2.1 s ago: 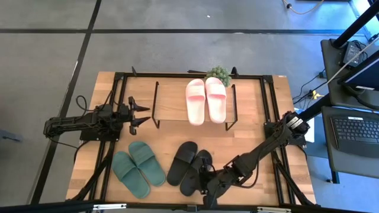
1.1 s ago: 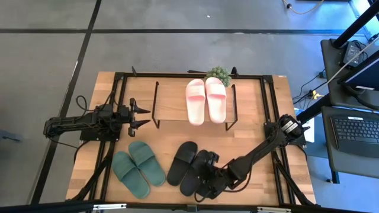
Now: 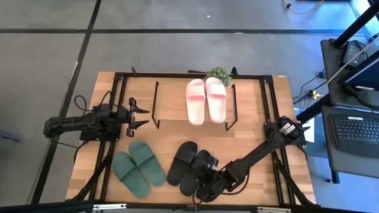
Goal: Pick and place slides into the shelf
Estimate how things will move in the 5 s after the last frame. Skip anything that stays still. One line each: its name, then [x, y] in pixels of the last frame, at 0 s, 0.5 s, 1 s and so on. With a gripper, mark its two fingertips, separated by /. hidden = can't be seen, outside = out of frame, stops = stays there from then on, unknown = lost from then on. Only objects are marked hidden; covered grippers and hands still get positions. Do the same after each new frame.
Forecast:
robot's left gripper: [150, 112]/[150, 121] [150, 112]/[150, 121] [150, 112]/[150, 121] [150, 112]/[150, 121] [150, 113]/[149, 121] [150, 113]/[149, 121] [150, 114]/[149, 122] [147, 118]/[144, 126] [143, 120]/[140, 129] [145, 116]/[143, 125] [147, 111]/[147, 119]
robot's right gripper: [195, 180]/[197, 174] [188, 184]/[190, 178] [190, 185]/[192, 179] [194, 182]/[195, 176] [203, 171]/[204, 165] [214, 159]/[214, 157] [214, 162]/[212, 160] [217, 169]/[216, 166] [220, 165]/[217, 161] [235, 148]/[232, 143] [237, 133]/[235, 127]

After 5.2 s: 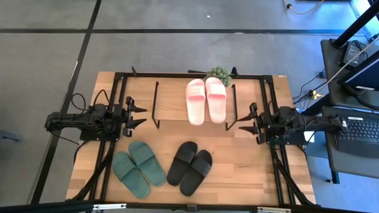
robot's left gripper: [147, 111]/[147, 119] [147, 111]/[147, 119] [146, 110]/[145, 118] [146, 111]/[145, 119] [156, 119]/[155, 128] [152, 133]/[154, 142] [140, 150]/[144, 158] [132, 170]/[137, 176] [127, 171]/[134, 177] [123, 173]/[130, 177] [121, 175]/[128, 178]
robot's right gripper: [238, 127]/[237, 121] [239, 115]/[240, 109] [240, 109]/[242, 103] [240, 110]/[241, 104] [239, 111]/[240, 106] stops

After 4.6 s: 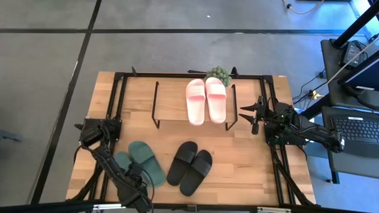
green slide sandal: [131, 175] [131, 175] [131, 175] [131, 175] [131, 175] [131, 175] [131, 175] [135, 178] [138, 190] [158, 182] [170, 160]
robot's left gripper: [122, 173]/[129, 177] [121, 176]/[129, 179] [122, 176]/[129, 180] [122, 176]/[130, 179] [122, 177]/[129, 180] [120, 170]/[127, 173] [123, 166]/[125, 167] [129, 171]/[129, 171] [126, 186]/[127, 186] [160, 174]/[160, 174] [170, 143]/[170, 143]

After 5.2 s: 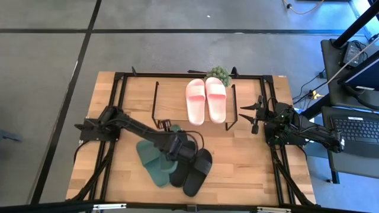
green slide sandal: [171, 149] [172, 141] [172, 140] [172, 140] [172, 140] [172, 140] [172, 140] [172, 140] [172, 139] [171, 137] [171, 136]
robot's left gripper: [169, 136]/[169, 136] [172, 129]/[172, 129] [171, 128]/[171, 130] [170, 129]/[171, 132] [168, 127]/[170, 134] [170, 153]/[171, 162] [176, 168]/[177, 177] [173, 166]/[174, 174] [172, 161]/[172, 169] [172, 152]/[172, 160] [174, 159]/[174, 167]

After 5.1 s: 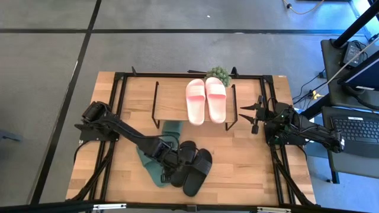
green slide sandal: [171, 135] [171, 135] [172, 124] [172, 115] stops
robot's left gripper: [174, 163]/[174, 171] [169, 162]/[169, 169] [173, 149]/[173, 156] [173, 141]/[174, 148] [172, 138]/[174, 145] [171, 147]/[172, 154] [161, 154]/[163, 162] [153, 155]/[156, 162] [148, 153]/[152, 159] stops

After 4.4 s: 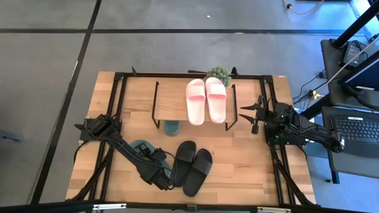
green slide sandal: [150, 161] [150, 161] [150, 161] [162, 162] [174, 155] [185, 149] [190, 145] [192, 141] [194, 139] stops
robot's left gripper: [148, 153]/[152, 159] [148, 153]/[151, 158] [149, 155]/[149, 156] [157, 154]/[157, 154] [169, 144]/[169, 144] [184, 139]/[184, 139] [195, 133]/[195, 133] [193, 131]/[193, 131] [194, 130]/[194, 133] [197, 148]/[196, 152] [198, 168]/[197, 172]

